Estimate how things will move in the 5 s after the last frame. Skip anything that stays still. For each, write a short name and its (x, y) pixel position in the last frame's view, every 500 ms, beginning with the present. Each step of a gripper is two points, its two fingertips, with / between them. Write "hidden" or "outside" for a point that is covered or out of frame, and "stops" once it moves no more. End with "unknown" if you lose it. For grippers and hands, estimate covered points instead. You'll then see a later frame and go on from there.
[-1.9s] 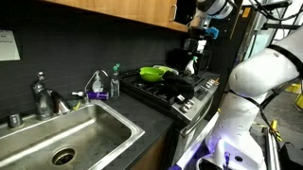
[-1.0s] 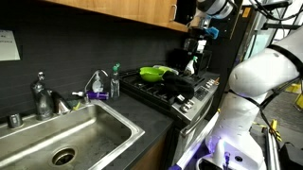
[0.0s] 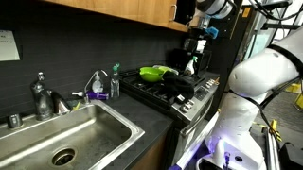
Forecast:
gripper: (191, 59)/(188, 60) (184, 58)/(183, 61) (176, 49)/(176, 54) (168, 41)/(168, 48) (168, 43)/(167, 50) (168, 44)/(167, 51) (169, 50)/(168, 56) (155, 48)/(157, 56) (139, 47)/(147, 55) (136, 52)/(149, 58) (137, 56)/(152, 60)

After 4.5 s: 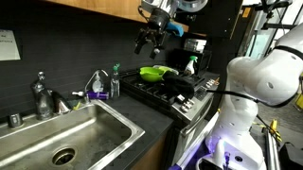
gripper: (136, 52)/(150, 58) (137, 56)/(152, 60) (137, 55)/(150, 58) (136, 37)/(146, 38) (135, 37)/(143, 35) (135, 44)/(145, 39) (133, 48)/(139, 45) (136, 50)/(136, 52) (136, 60)/(140, 62) (141, 66)/(151, 70) (144, 64)/(156, 72)

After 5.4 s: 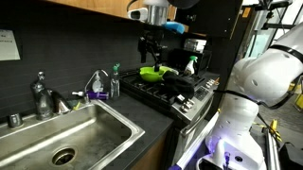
gripper: (143, 63)/(156, 71) (143, 59)/(157, 67) (132, 49)/(152, 55) (113, 61)/(137, 61) (111, 62)/(135, 60) (105, 66)/(130, 60) (98, 72)/(123, 63) (67, 68)/(91, 52) (22, 65)/(53, 46) (12, 64)/(47, 52) (41, 66)/(71, 61)

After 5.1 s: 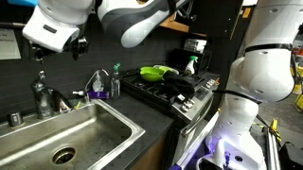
gripper: (43, 62)/(73, 58) (47, 59)/(77, 58) (49, 64)/(79, 63) (47, 82)/(75, 77) (39, 78)/(67, 73) (31, 77)/(60, 71) (34, 68)/(59, 62) (22, 71)/(49, 64) (16, 80)/(44, 72) (19, 76)/(47, 69) (23, 77)/(50, 70)

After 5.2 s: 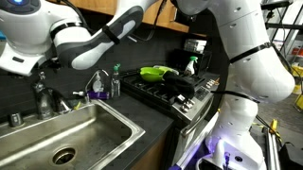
gripper: (27, 77)/(54, 71) (35, 77)/(61, 71) (34, 77)/(60, 71) (31, 78)/(58, 72) (31, 81)/(57, 74) (27, 79)/(52, 72) (35, 78)/(46, 75) (37, 77)/(46, 75) stops

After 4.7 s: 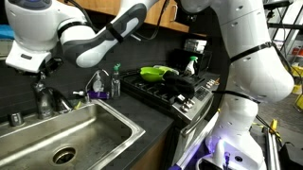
gripper: (39, 77)/(47, 75) (40, 76)/(48, 74) (41, 76)/(49, 74) (41, 75)/(49, 74) (42, 75)/(50, 73) (43, 74)/(51, 73) (44, 74)/(52, 73) (45, 73)/(53, 72) (46, 72)/(54, 71) (62, 64)/(69, 63) (74, 63)/(88, 61)

